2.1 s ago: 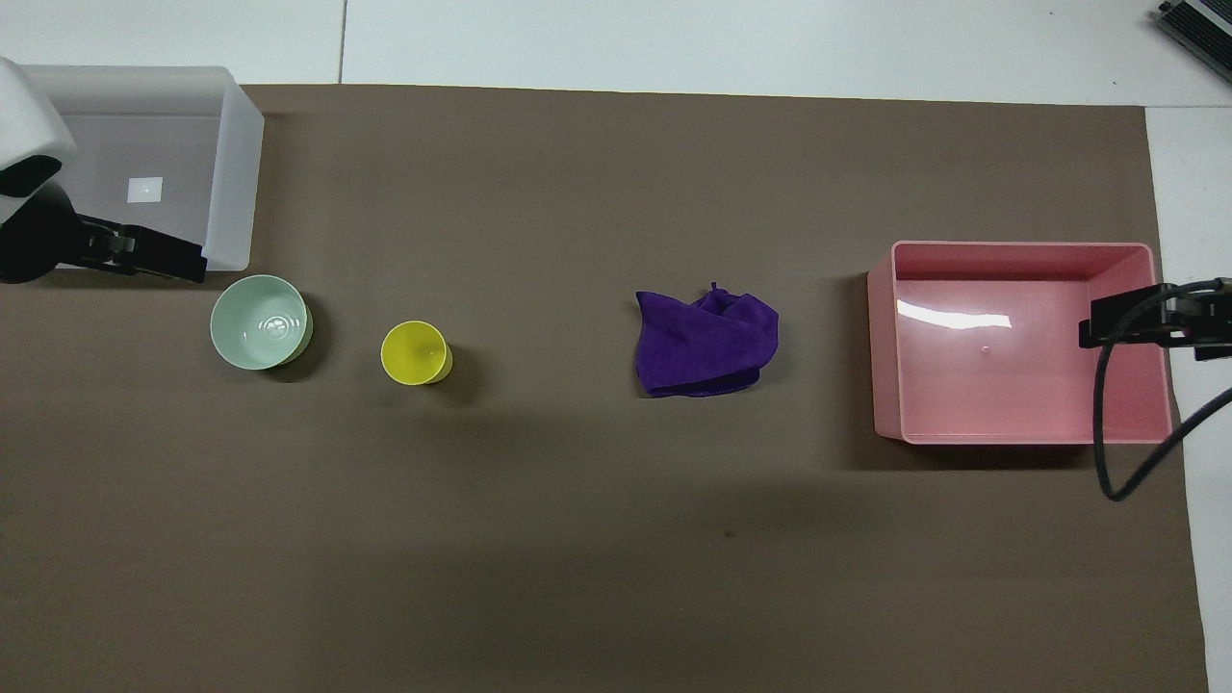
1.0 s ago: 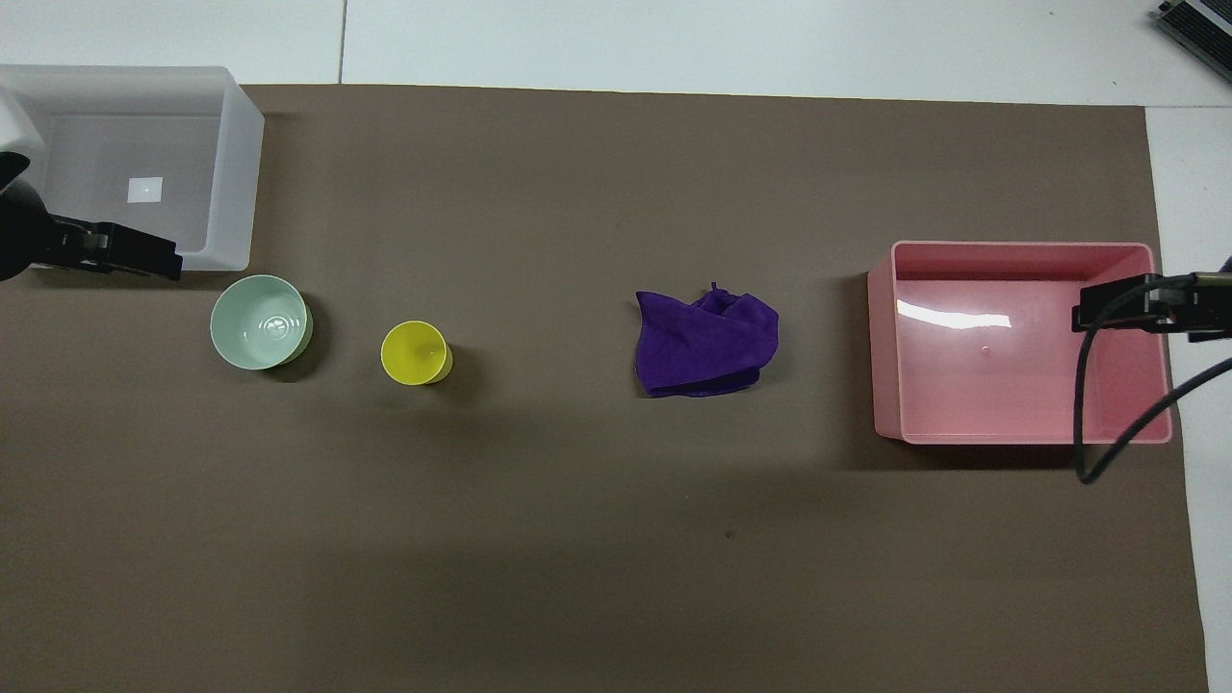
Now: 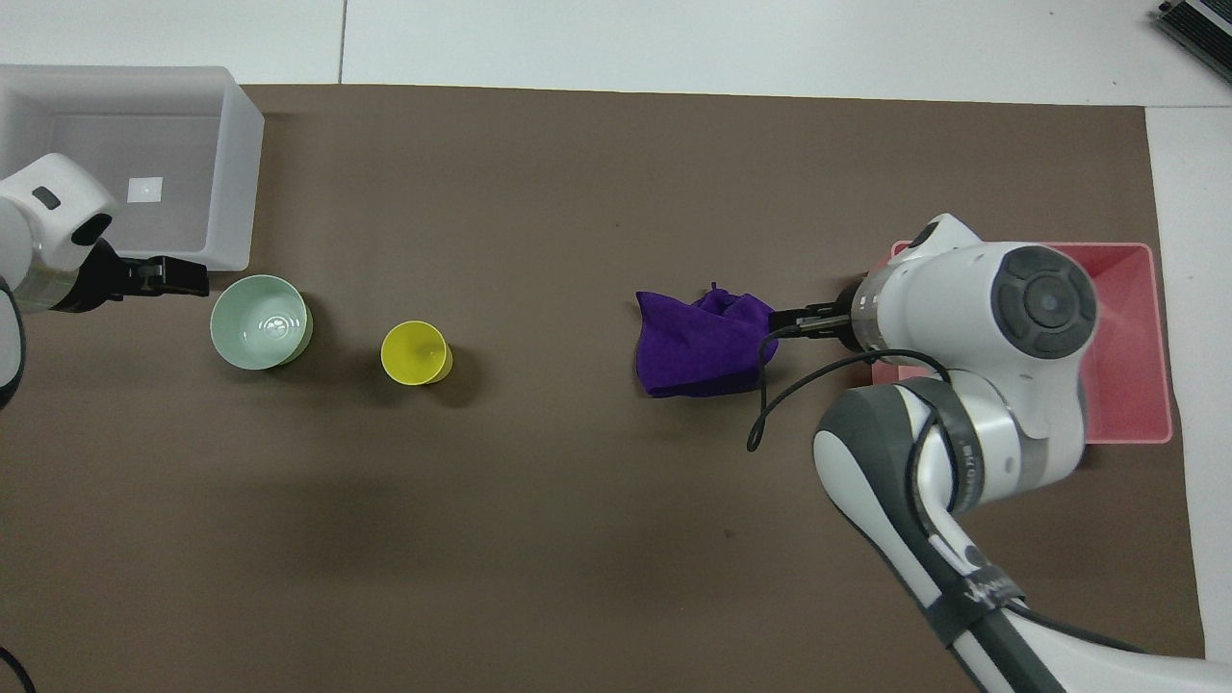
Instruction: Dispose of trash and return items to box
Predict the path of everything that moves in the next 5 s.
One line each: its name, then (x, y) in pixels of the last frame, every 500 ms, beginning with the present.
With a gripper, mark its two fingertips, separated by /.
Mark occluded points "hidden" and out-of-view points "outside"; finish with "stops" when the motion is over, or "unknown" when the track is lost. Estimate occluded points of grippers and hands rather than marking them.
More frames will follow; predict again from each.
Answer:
mint green bowl: (262, 321) (262, 321) (262, 321) (262, 321) (247, 309) (170, 230) (123, 172) (111, 146) (144, 152) (177, 164) (186, 169)
purple cloth: (705, 343) (705, 343) (705, 343) (705, 343) (712, 339) (785, 299) (935, 282) (1050, 310) (990, 347) (973, 360) (979, 360)
robot's left gripper: (199, 283)/(118, 288) (212, 302)/(138, 314) (247, 315)/(182, 330) (241, 331)/(222, 335) (215, 315)/(212, 316) (133, 241)/(130, 241) (71, 169)/(68, 170) (74, 162)/(71, 162) (112, 164)/(110, 165) (154, 164)/(133, 170) (165, 141)/(95, 151)
robot's right gripper: (853, 316)/(781, 323) (784, 323)/(718, 335) (772, 330)/(711, 343) (746, 337)/(722, 342) (742, 335)/(737, 336) (819, 289)/(813, 289) (1009, 262)/(1002, 261) (1101, 297)/(1094, 297) (1024, 341)/(1019, 340) (1020, 349)/(991, 347) (1076, 328)/(996, 316)

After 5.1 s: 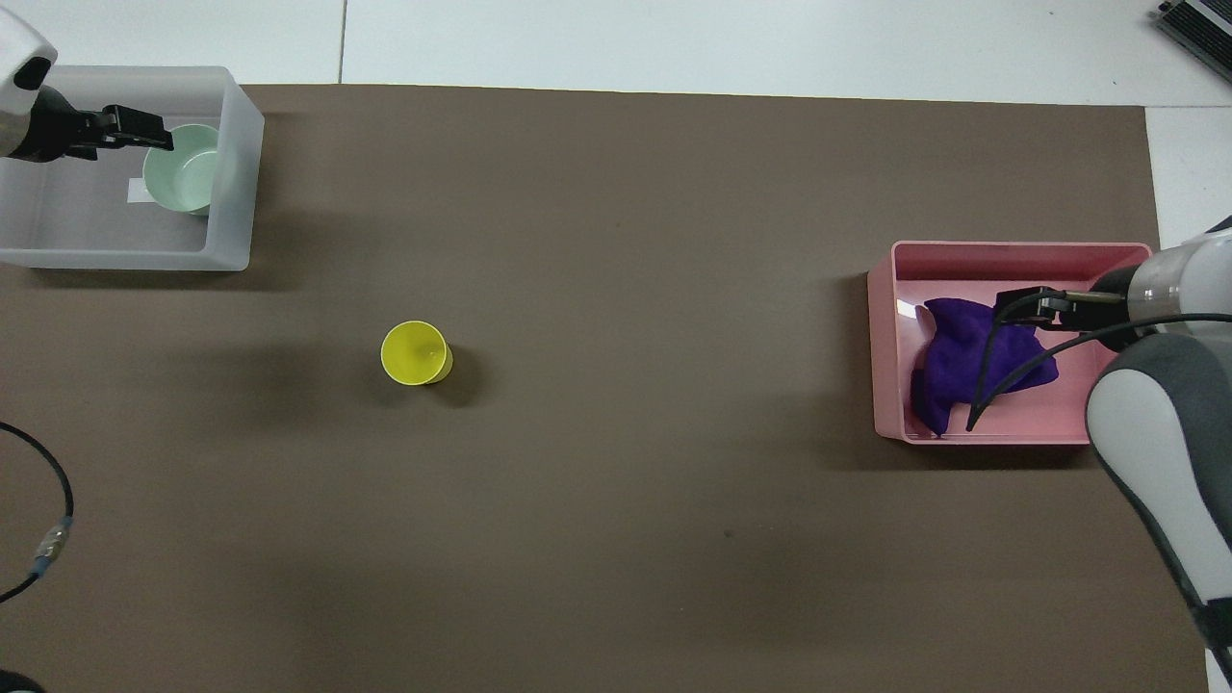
yellow cup: (416, 354) (416, 354) (416, 354) (416, 354) (400, 336) (314, 271) (180, 187) (165, 168) (172, 161) (183, 173) (177, 175)
robot's left gripper: (161, 138)/(90, 147) (273, 203)/(198, 202) (399, 301)/(328, 292) (409, 346)/(342, 336) (395, 344)/(384, 343) (288, 266)/(286, 266) (138, 190)/(136, 191) (120, 164)/(118, 164) (138, 164)/(137, 165) (157, 171)/(145, 174) (170, 156)/(97, 158)
robot's right gripper: (1080, 328)/(998, 315) (1187, 327)/(1089, 307) outside/(1184, 315) outside/(1156, 317) outside/(1148, 327) outside/(1127, 331) stops

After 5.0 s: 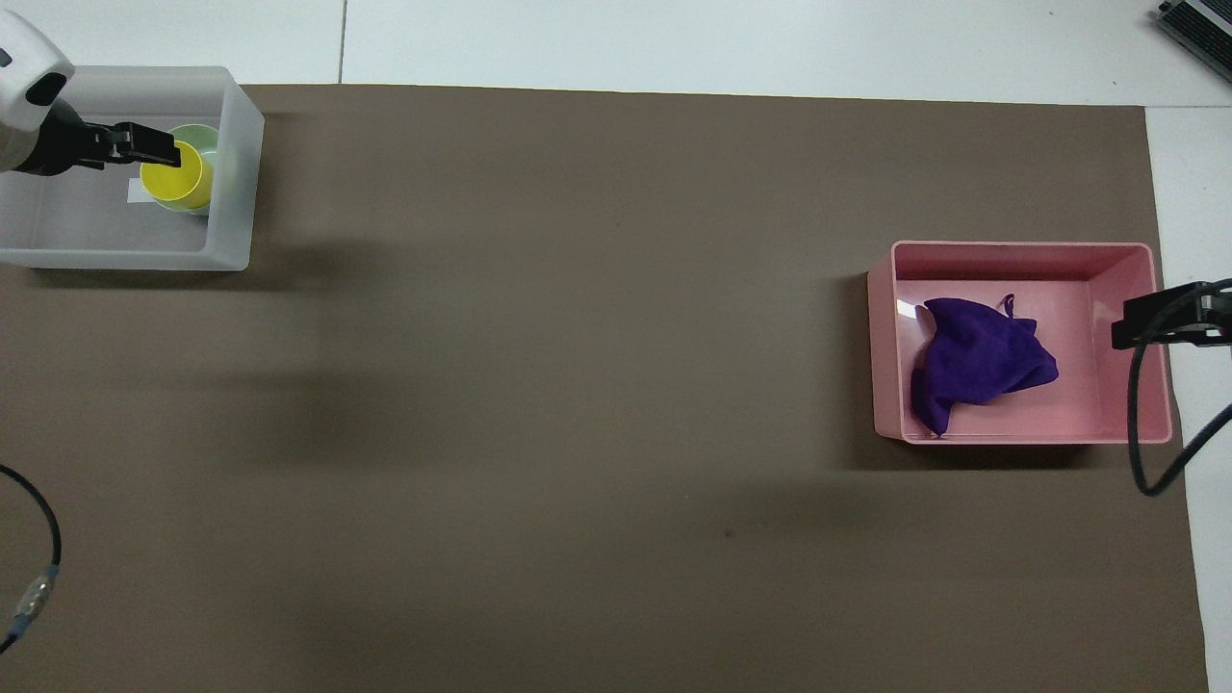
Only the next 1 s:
robot's left gripper: (169, 155)/(97, 157) (163, 238)/(68, 229) (130, 295)/(25, 281)

